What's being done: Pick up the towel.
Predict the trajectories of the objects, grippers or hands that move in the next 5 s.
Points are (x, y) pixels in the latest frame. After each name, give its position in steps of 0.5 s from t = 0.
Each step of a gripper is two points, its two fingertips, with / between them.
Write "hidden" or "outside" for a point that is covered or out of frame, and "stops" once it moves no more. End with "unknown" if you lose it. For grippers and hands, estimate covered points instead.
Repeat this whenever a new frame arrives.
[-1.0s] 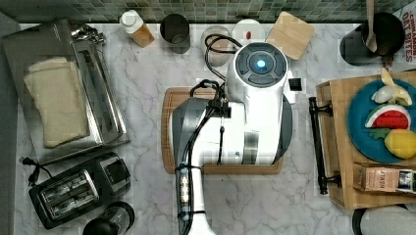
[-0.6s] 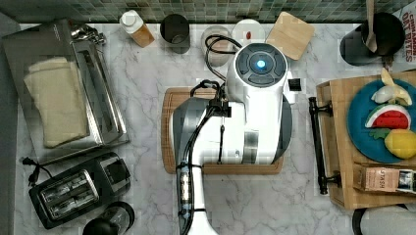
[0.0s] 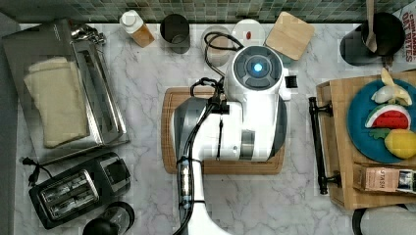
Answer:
folded pale yellow towel: (58, 101) (58, 101) (58, 101) (58, 101) (58, 101) (58, 101) (58, 101) (57, 102) (57, 103) (55, 105) (69, 101)
gripper: (236, 103)/(232, 99) (219, 88)/(214, 84) (178, 81)/(168, 76) (142, 92)/(106, 88) (123, 99)/(86, 101) (111, 91)/(76, 94) (99, 98)/(63, 102) (78, 108)/(43, 115) (62, 111)/(40, 117) (54, 114)/(43, 117) (55, 112)/(48, 114)

